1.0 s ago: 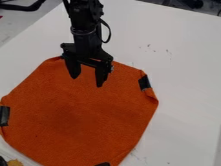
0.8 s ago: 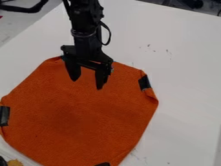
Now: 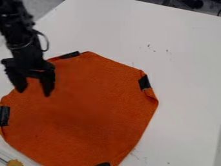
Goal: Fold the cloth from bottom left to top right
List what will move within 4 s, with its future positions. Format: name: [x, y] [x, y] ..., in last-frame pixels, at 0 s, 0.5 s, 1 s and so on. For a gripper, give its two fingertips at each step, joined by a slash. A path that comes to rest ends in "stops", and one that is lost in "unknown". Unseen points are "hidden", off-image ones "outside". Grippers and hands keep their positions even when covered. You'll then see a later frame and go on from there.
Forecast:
orange cloth: [78, 110] [78, 110] [78, 110] [75, 110] [70, 109] [70, 111] [79, 110] [86, 108] [92, 107]
black robot gripper: [21, 93]/[47, 97] [3, 107]/[18, 111] [0, 121]/[6, 124] [0, 122]/[3, 124] [0, 121]/[0, 122] [0, 114]/[3, 115] [32, 102]/[37, 103] [54, 98]/[61, 100] [76, 95]/[85, 97]

